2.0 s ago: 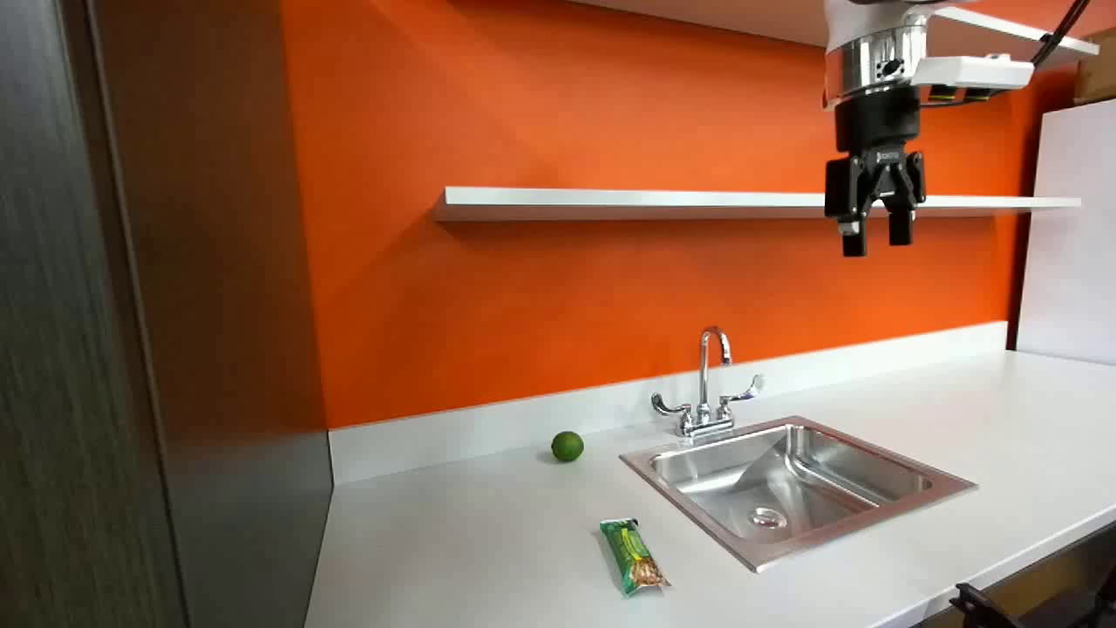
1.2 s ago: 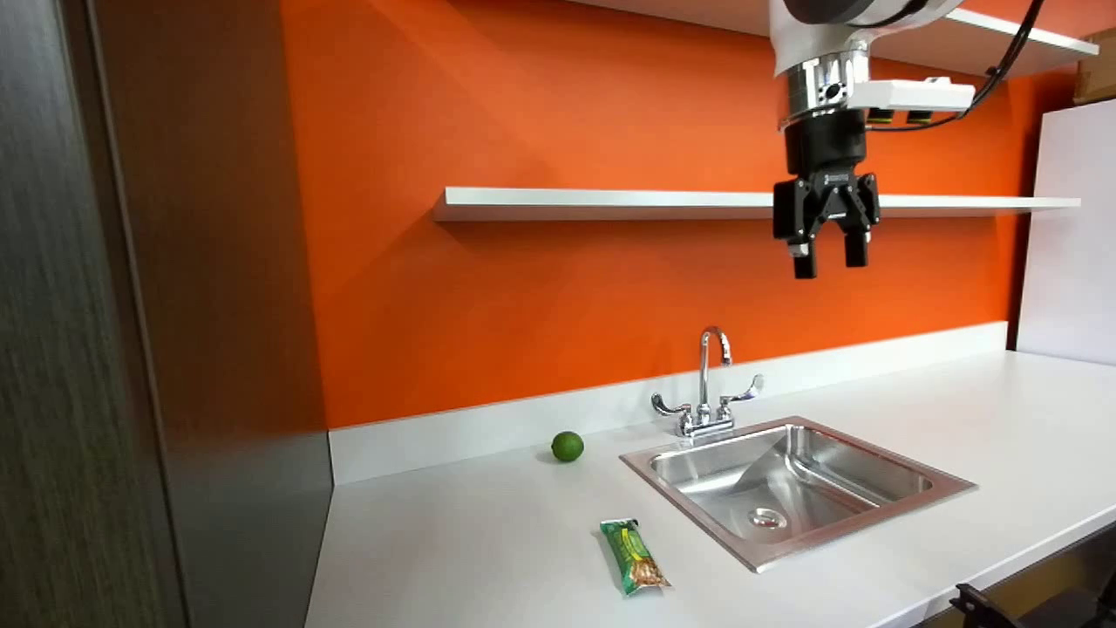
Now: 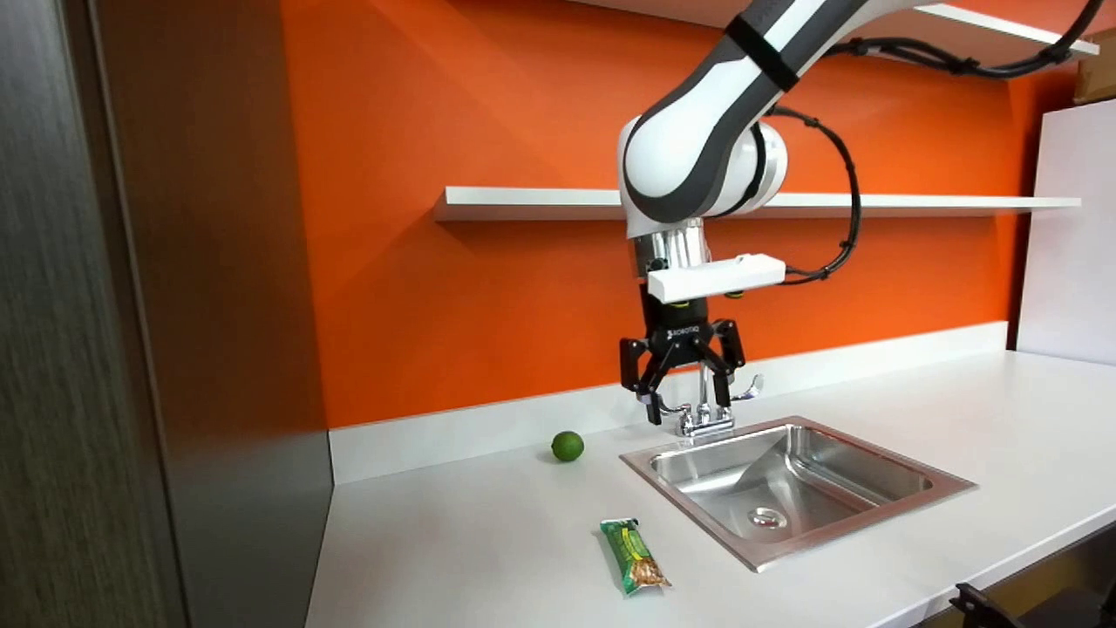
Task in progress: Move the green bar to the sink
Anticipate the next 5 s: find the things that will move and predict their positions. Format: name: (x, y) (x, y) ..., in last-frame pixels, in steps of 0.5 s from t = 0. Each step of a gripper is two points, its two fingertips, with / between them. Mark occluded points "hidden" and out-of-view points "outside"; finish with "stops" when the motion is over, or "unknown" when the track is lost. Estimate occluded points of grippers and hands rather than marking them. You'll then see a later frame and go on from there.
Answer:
gripper: (719, 404)/(659, 421) (685, 451)/(623, 468) (658, 494)/(596, 511) (659, 511)/(599, 529) (660, 519)/(601, 535) (663, 526)/(604, 541) (664, 533)/(604, 547) (660, 534)/(600, 546) (662, 538)/(602, 550) (658, 543)/(608, 554) (648, 553)/(620, 558)

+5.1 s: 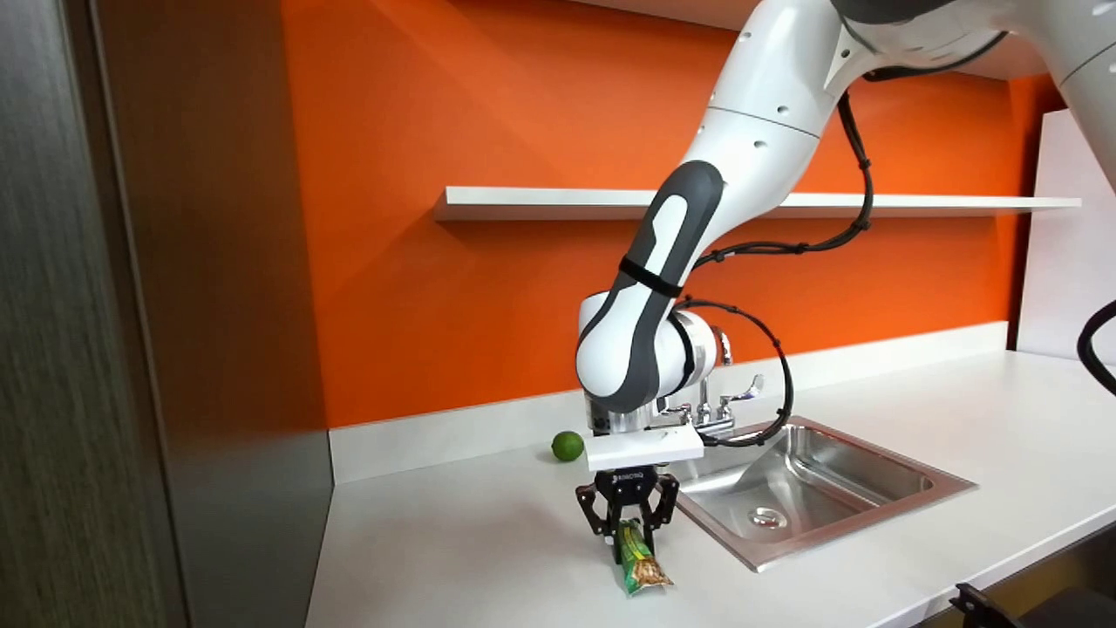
green snack bar: (638, 558) (644, 523) (650, 488) (691, 461) (740, 448) (743, 460) (747, 481) (749, 502) (748, 513) (746, 519) (746, 523)
gripper: (648, 553)/(620, 558) (649, 528)/(622, 533) (658, 487)/(632, 492) (697, 460)/(672, 464) (748, 446)/(724, 449) (750, 460)/(727, 463) (756, 481)/(733, 484) (758, 503)/(736, 505) (758, 515)/(735, 517) (757, 521)/(735, 523) (759, 524)/(736, 526)

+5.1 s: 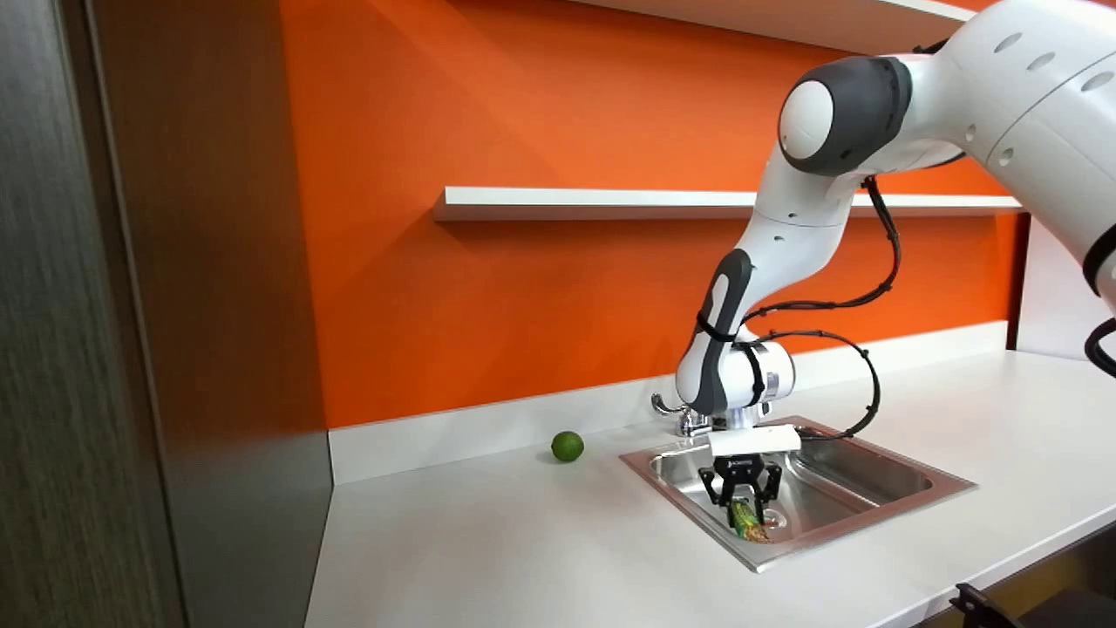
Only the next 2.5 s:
gripper: (760, 523)/(734, 526) (770, 507)/(722, 512) (771, 482)/(723, 486) (776, 464)/(728, 471) (791, 454)/(743, 466) (821, 442)/(774, 460)

